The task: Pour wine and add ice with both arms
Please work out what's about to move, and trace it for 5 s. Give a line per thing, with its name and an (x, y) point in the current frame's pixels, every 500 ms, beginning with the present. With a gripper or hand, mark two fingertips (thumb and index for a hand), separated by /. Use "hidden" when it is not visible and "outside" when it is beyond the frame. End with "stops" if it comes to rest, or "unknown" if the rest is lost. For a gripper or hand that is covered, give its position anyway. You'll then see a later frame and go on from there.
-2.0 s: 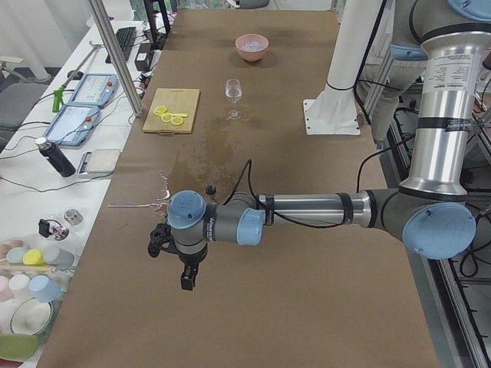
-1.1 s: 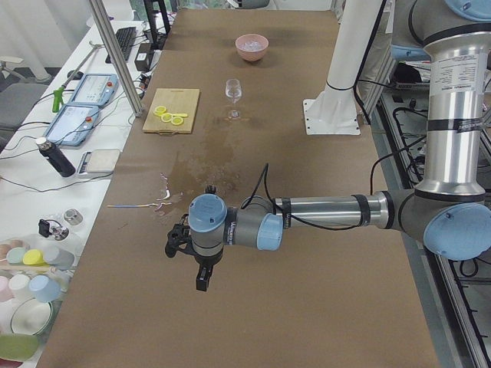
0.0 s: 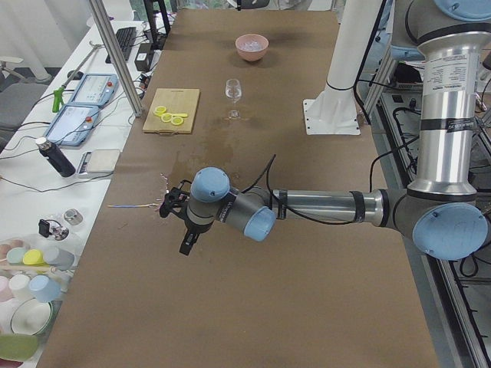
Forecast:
hand on the left: outside outside outside outside outside (69, 24)/(66, 30) (71, 45)/(69, 51) (74, 65)/(72, 73) (75, 68)/(73, 75) stops
hand on the right: outside outside outside outside outside (128, 12)/(132, 15) (121, 16)/(127, 17) (115, 21)/(122, 19) stops
robot's left gripper: (187, 248)/(199, 224) (187, 228)/(201, 208) (194, 212)/(208, 193) (200, 210)/(215, 192) (206, 205)/(220, 189) (207, 207)/(220, 191) (203, 208)/(215, 192) (204, 205)/(216, 190) (205, 207)/(215, 194) (206, 203)/(212, 196) (207, 199)/(210, 195)

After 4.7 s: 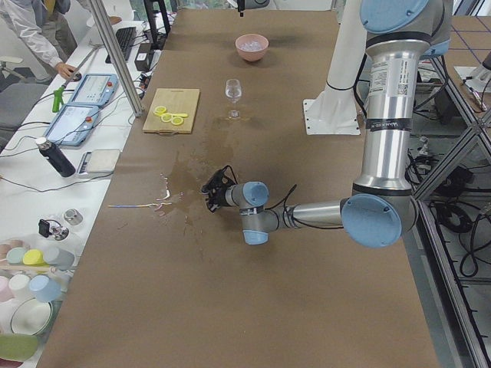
steel jigger: (211, 194) (210, 183) (208, 172) (202, 161) (193, 149) (184, 139) (197, 121) (212, 101) (219, 91) (221, 88) (223, 86)
robot's left gripper: (207, 201)/(210, 197) (207, 196)/(210, 192) (208, 178)/(211, 175) (205, 164)/(209, 161) (193, 154)/(197, 152) (180, 143)/(185, 141) (186, 123)/(191, 121) (210, 101)/(213, 101) (214, 92)/(217, 93) stops

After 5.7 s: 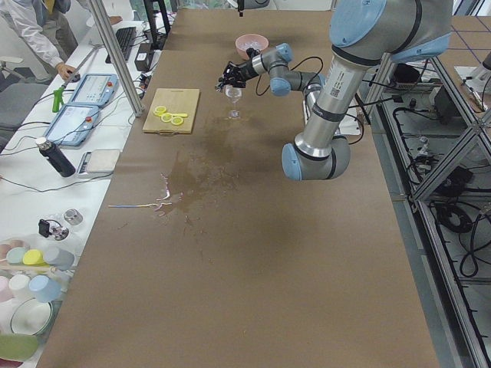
steel jigger: (224, 84) (224, 84) (223, 84) (223, 84) (218, 92) (212, 102) (207, 116) (200, 132) (188, 159) (180, 179) (177, 190)
hand on the left: (74, 70)/(73, 77) (89, 59)/(90, 63) (103, 49)/(107, 49) (118, 38)/(124, 36) (121, 37)/(129, 34) (121, 37)/(128, 34) (109, 35)/(116, 32) (97, 37)/(103, 35) (82, 58)/(83, 62) (79, 65)/(79, 70) (90, 54)/(94, 56)
robot's left gripper: (219, 82)/(221, 85) (219, 83)/(221, 86) (218, 85)/(221, 89) (217, 83)/(220, 87) (213, 86)/(216, 88) (207, 107)/(209, 107) (202, 128)/(204, 126) (195, 136)/(197, 133) (186, 164)/(188, 160) (174, 191)/(176, 187) (174, 206)/(176, 202)
robot's right gripper: (241, 20)/(239, 16) (241, 20)/(239, 16) (240, 20)/(239, 15) (240, 20)/(238, 15) (240, 20)/(238, 16) (239, 21)/(237, 16) (234, 25)/(233, 21) (232, 33)/(231, 28) (235, 41)/(234, 36) (239, 39)/(237, 35) (240, 39)/(238, 34)

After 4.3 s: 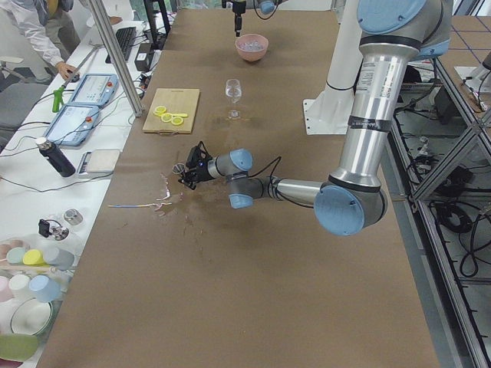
steel jigger: (181, 174) (178, 185) (175, 196) (177, 200) (180, 201) stops
hand on the left: (74, 70)/(73, 76) (85, 59)/(87, 62) (95, 48)/(101, 49) (90, 45)/(95, 47) (80, 45)/(80, 50) (71, 47)/(69, 53) (72, 55)/(70, 62) (74, 64)/(72, 70) (74, 70)/(73, 76) stops
robot's left gripper: (180, 181)/(181, 176) (175, 201)/(176, 197) (173, 207)/(174, 203) (175, 208)/(176, 204) (177, 210)/(178, 205) (177, 211)/(181, 199) (183, 213)/(189, 194) (194, 215)/(200, 195) (190, 226)/(195, 203) (191, 228)/(197, 205) (193, 230)/(199, 207)
robot's right gripper: (237, 40)/(236, 36) (239, 39)/(238, 35) (240, 39)/(238, 34) (240, 38)/(239, 34) (240, 39)/(239, 34) (240, 38)/(239, 34) (240, 38)/(239, 34) (240, 38)/(239, 34) (240, 38)/(238, 34) (243, 43)/(242, 37) (252, 46)/(250, 40)

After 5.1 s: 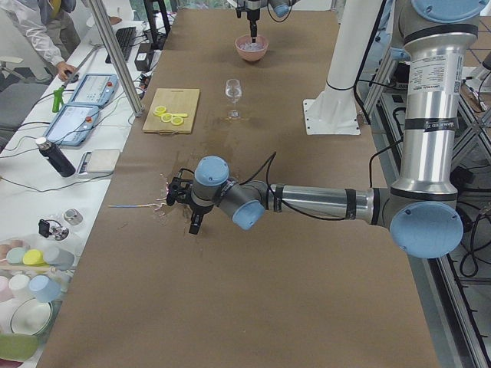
clear ice cube: (254, 46) (254, 46) (254, 46) (254, 46) (254, 46) (254, 46) (254, 46) (253, 44) (252, 42) (244, 41) (237, 50)
hand on the left: (74, 70)/(71, 77) (64, 61)/(62, 68) (54, 52)/(52, 59) (44, 43)/(42, 50) outside outside outside outside (57, 14)/(55, 19) outside outside
hand on the right: (115, 21)/(122, 19) outside outside outside outside outside outside outside (113, 2)/(118, 5) (111, 1)/(116, 3) (103, 2)/(107, 4)
robot's left gripper: (193, 230)/(199, 207) (192, 230)/(199, 207) (192, 231)/(199, 208) (192, 231)/(199, 208) (192, 232)/(199, 209) (192, 232)/(199, 209) (192, 232)/(199, 209) (192, 233)/(199, 210) (193, 233)/(199, 210) (194, 233)/(200, 210) (203, 242)/(209, 218)
robot's right gripper: (253, 46)/(252, 40) (255, 48)/(254, 43) (255, 49)/(254, 44) (255, 49)/(254, 45) (255, 49)/(254, 46) (254, 50)/(253, 46) (254, 50)/(253, 47) (253, 49)/(253, 47) (252, 46)/(251, 44) (244, 44)/(244, 42) (237, 52)/(237, 49)

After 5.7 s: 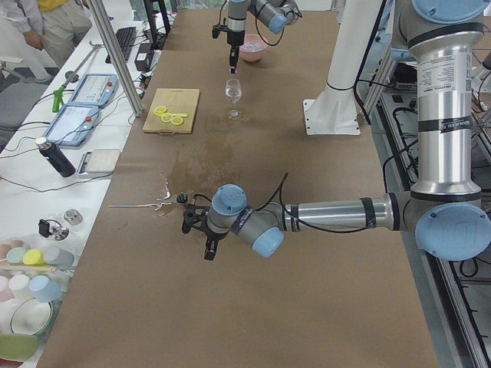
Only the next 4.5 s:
clear ice cube: (232, 73) (232, 75) (231, 78) (231, 82) (232, 89) (233, 94) stops
hand on the left: (41, 41)/(41, 49) (35, 26)/(34, 33) (28, 11)/(27, 17) (28, 4)/(27, 9) (37, 8)/(35, 13) (45, 12)/(43, 18) (50, 17)/(48, 24) (52, 24)/(50, 31) (35, 32)/(35, 40) (25, 37)/(26, 44)
hand on the right: (84, 4)/(88, 8) outside outside outside outside (113, 1)/(117, 3) (111, 3)/(116, 5) (107, 5)/(113, 7) (90, 9)/(97, 13) (81, 11)/(88, 16)
robot's left gripper: (207, 255)/(212, 230) (206, 257)/(211, 232) (205, 257)/(210, 232) (200, 257)/(205, 233) (195, 251)/(199, 227) (206, 245)/(208, 221) (208, 237)/(210, 212) (218, 246)/(222, 221) stops
robot's right gripper: (232, 77)/(233, 74) (231, 81)/(232, 78) (231, 82)/(232, 78) (227, 78)/(230, 70) (216, 53)/(219, 46) (220, 31)/(220, 23) (228, 21)/(226, 13) (230, 15)/(228, 8) (234, 15)/(233, 8) (234, 15)/(233, 9)

